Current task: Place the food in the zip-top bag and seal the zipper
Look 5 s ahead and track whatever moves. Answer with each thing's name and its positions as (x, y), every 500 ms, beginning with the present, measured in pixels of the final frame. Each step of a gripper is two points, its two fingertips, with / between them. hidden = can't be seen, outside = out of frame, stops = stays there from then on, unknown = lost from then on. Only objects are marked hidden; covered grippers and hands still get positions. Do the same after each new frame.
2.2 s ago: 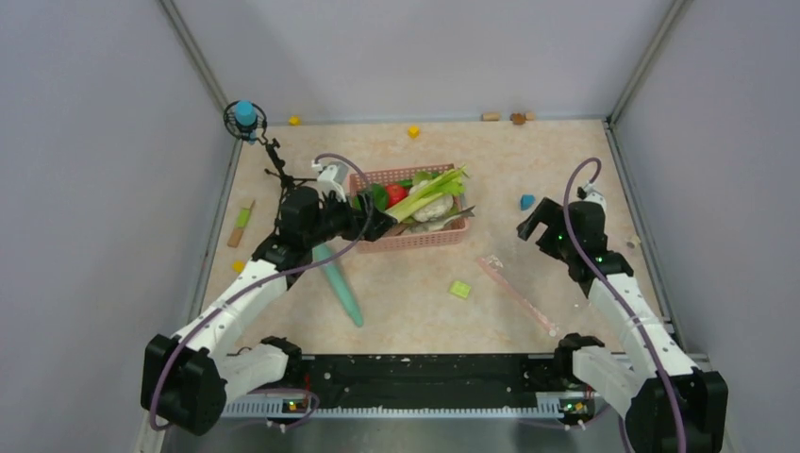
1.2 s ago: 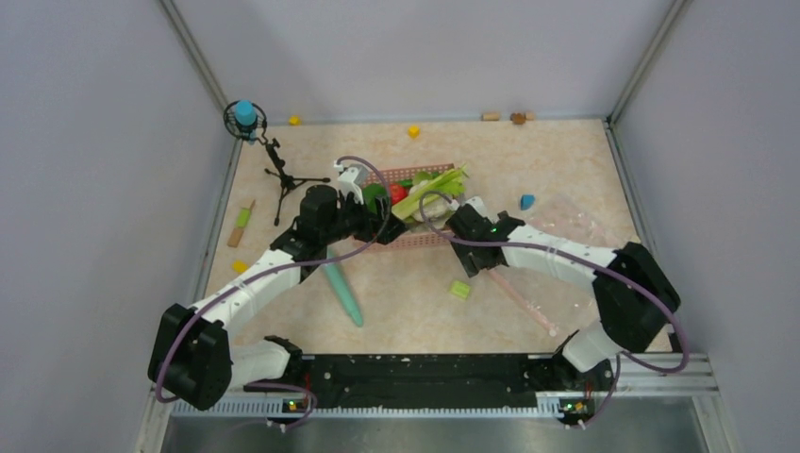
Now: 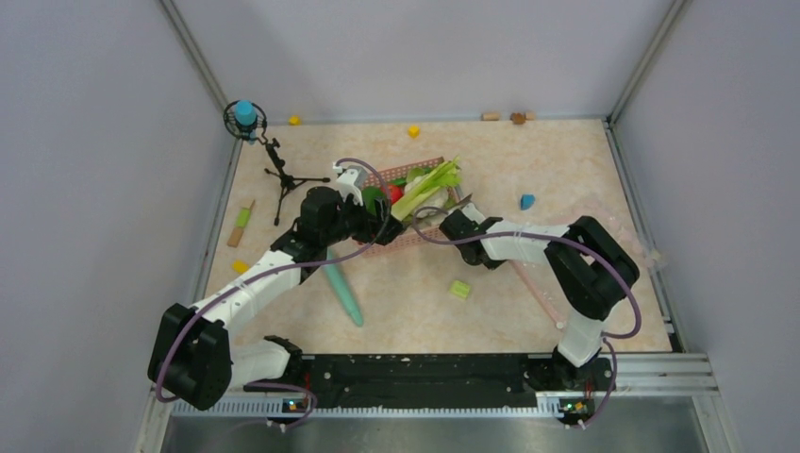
clear zip-top bag: (580, 260) (588, 260) (534, 251) (494, 245) (490, 250) (489, 253) (489, 253) (484, 256) (487, 255) (488, 250) (491, 243)
small blue block: (526, 201) (526, 201) hidden hidden (510, 191) (510, 191) (510, 191) hidden (510, 191) stops
robot's left gripper: (379, 220)/(405, 226) (379, 220)/(404, 226) (388, 224)/(411, 233) (431, 253)/(448, 268) (440, 248)/(461, 258) (434, 245)/(455, 257) (430, 244)/(454, 252) (454, 254)/(454, 254) (457, 252)/(457, 252) (453, 245)/(453, 245) (454, 247)/(454, 247)
robot's right gripper: (510, 254)/(511, 253) (517, 248)/(517, 247) (479, 233)/(480, 233) (457, 223)/(457, 223) (455, 226)/(456, 225) (456, 227)/(456, 226) (454, 228)/(455, 228) (453, 232)/(456, 231) (455, 246)/(486, 236) (452, 266)/(485, 258) (471, 255)/(503, 253)

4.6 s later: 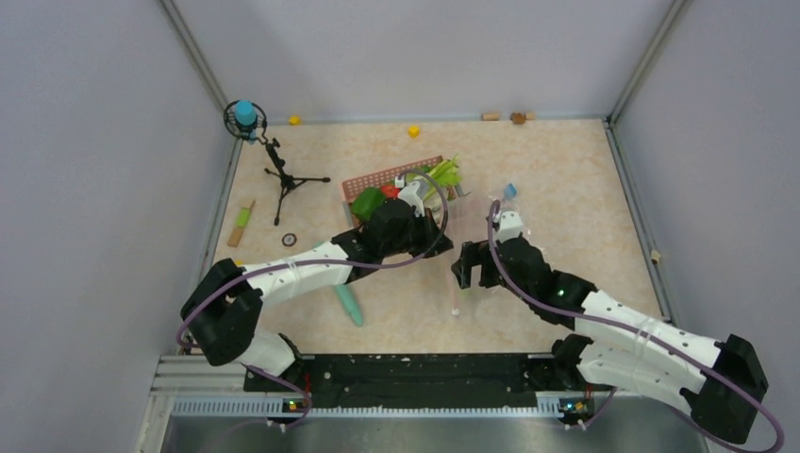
clear zip-top bag: (488, 249) (492, 240) (501, 232) (517, 225) (525, 237) (526, 236) (535, 234) (538, 234) (538, 234) (538, 236) (529, 232)
leafy celery stalk: (418, 194) (418, 194) (418, 194) (418, 194) (418, 194) (416, 196) (411, 201) (410, 201) (409, 201) (409, 198) (403, 181)
green bell pepper: (369, 201) (369, 201) (369, 201) (369, 201) (369, 201) hidden (371, 208) (371, 209) (371, 210) (371, 216) (370, 221)
robot's left gripper: (453, 245)/(453, 245) (454, 247)/(454, 247) (459, 238)/(459, 238) (470, 232)/(470, 232) (460, 242)/(473, 246) (438, 214)/(467, 230) (401, 161)/(429, 179) (431, 168)/(447, 187) (432, 168)/(446, 181) (441, 174)/(442, 174) (424, 139)/(427, 141)
robot's right gripper: (453, 266)/(486, 258) (472, 254)/(503, 252) (506, 231)/(507, 231) (553, 221)/(554, 221) (524, 240)/(525, 240) (512, 235)/(513, 235) (523, 239)/(524, 239) (525, 240)/(526, 241) (526, 241)/(527, 241) (527, 240)/(528, 240) (518, 245)/(519, 245)

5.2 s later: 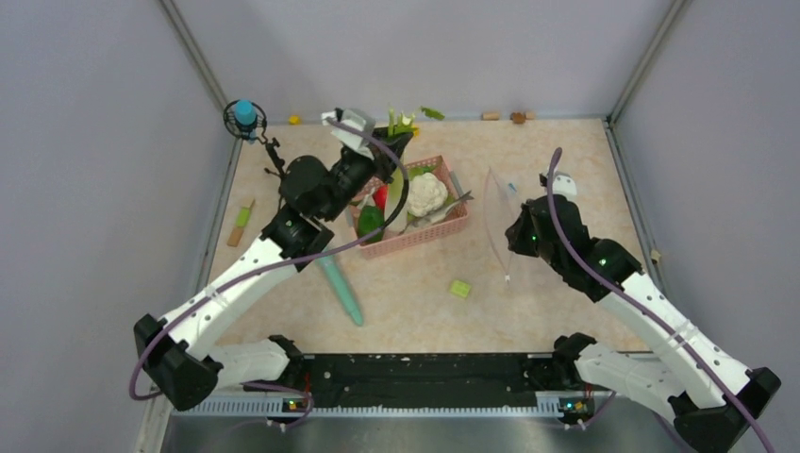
clear zip-top bag: (524, 229) (510, 229) (499, 230) (492, 229) (484, 224) (474, 213) (466, 204) (468, 209) (474, 205) (472, 201) (468, 200)
leafy celery stalk: (399, 170) (414, 172) (448, 147) (455, 150) (453, 167) (454, 183) (456, 202) (456, 212) (465, 203) (458, 206) (456, 205)
robot's left gripper: (407, 129)/(411, 131) (403, 129)/(406, 132) (444, 101)/(446, 104) (449, 105)/(451, 108) (448, 126)/(450, 128) (457, 140)/(458, 143) (460, 169)/(462, 171) (457, 173)/(460, 175) (455, 169)/(475, 182) (414, 169)/(443, 179) (397, 212)/(423, 215)
robot's right gripper: (508, 231)/(509, 232) (493, 233)/(494, 233) (481, 227)/(481, 227) (476, 225)/(477, 225) (475, 220)/(476, 220) (475, 195)/(475, 196) (479, 176)/(479, 177) (489, 170)/(490, 170) (486, 162)/(487, 162) (487, 173)/(488, 173) (482, 177)/(483, 177)

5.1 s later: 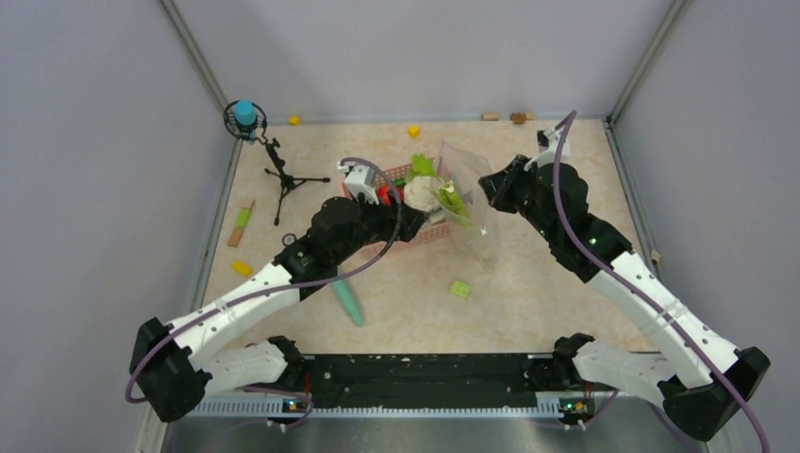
clear zip-top bag: (468, 200) (474, 197) (499, 195) (503, 192) (507, 194) (518, 200) (518, 219) (513, 232) (518, 231) stops
leafy celery stalk: (456, 205) (464, 197) (492, 193) (496, 192) (500, 193) (512, 196) (511, 211) (502, 230) (513, 227) (519, 225) (521, 225)
robot's left gripper: (402, 211)/(427, 214) (446, 188)/(468, 191) (463, 177)/(486, 181) (475, 173)/(496, 177) (491, 178)/(499, 180) (524, 163)/(524, 163) (482, 234)/(482, 234) (438, 217)/(464, 225) (362, 202)/(396, 198) (354, 216)/(387, 210) (356, 217)/(387, 212)
robot's right gripper: (482, 179)/(483, 179) (492, 184)/(492, 185) (520, 184)/(521, 184) (521, 181)/(522, 182) (524, 177)/(525, 177) (586, 162)/(587, 162) (514, 219)/(515, 219) (504, 217)/(504, 217) (519, 212)/(520, 213) stops

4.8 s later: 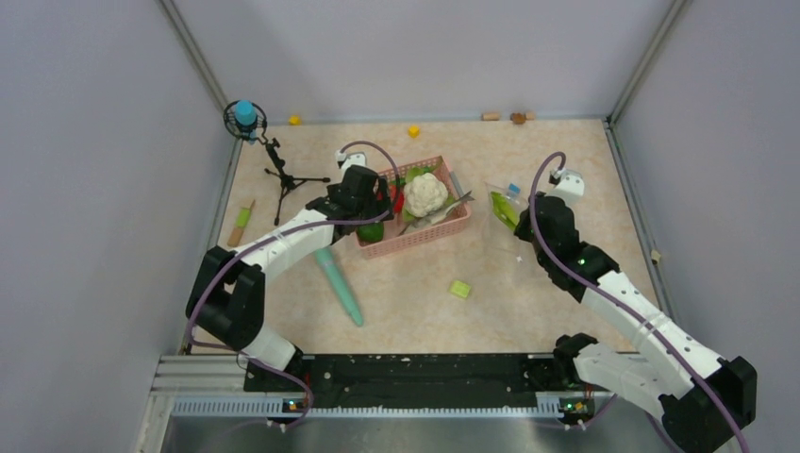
green bell pepper: (370, 224) (370, 224) (371, 224) (374, 224) (402, 216) (456, 212) (484, 216) (493, 223) (507, 238) (530, 264) (536, 263)
robot's left gripper: (355, 215)/(387, 210) (356, 218)/(386, 213) (359, 219)/(385, 214) (365, 220)/(385, 216) (392, 201)/(412, 202) (453, 201)/(467, 211) (474, 206)/(487, 214) (485, 209)/(497, 219) (484, 213)/(502, 230) (439, 193)/(468, 207) (362, 192)/(395, 187)
robot's right gripper: (523, 213)/(524, 213) (525, 213)/(526, 214) (521, 218)/(522, 218) (522, 221)/(523, 221) (517, 222)/(518, 222) (510, 217)/(511, 218) (511, 208)/(511, 208) (510, 204)/(511, 205) (513, 204)/(514, 204) (523, 203)/(524, 203) (533, 200)/(534, 200)

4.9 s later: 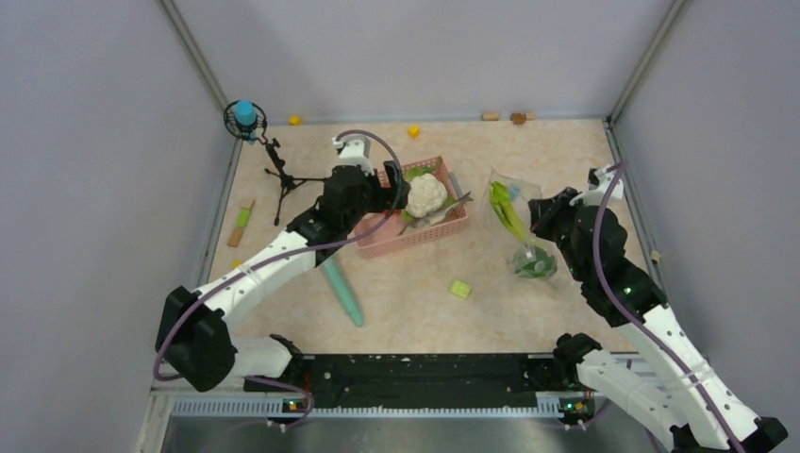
white garlic bulb: hidden hidden (364, 208) (364, 208) (365, 208) (365, 201) (408, 191) (478, 203) (508, 214) (517, 231) (520, 242)
robot's left gripper: (375, 188)/(408, 186) (356, 198)/(385, 192) (353, 194)/(375, 191) (357, 197)/(372, 195) (362, 201)/(365, 200) (362, 195)/(362, 195) (394, 187)/(394, 187) (470, 202)/(470, 202) (501, 217)/(501, 217) (498, 214)/(513, 226) (466, 207)/(495, 223)

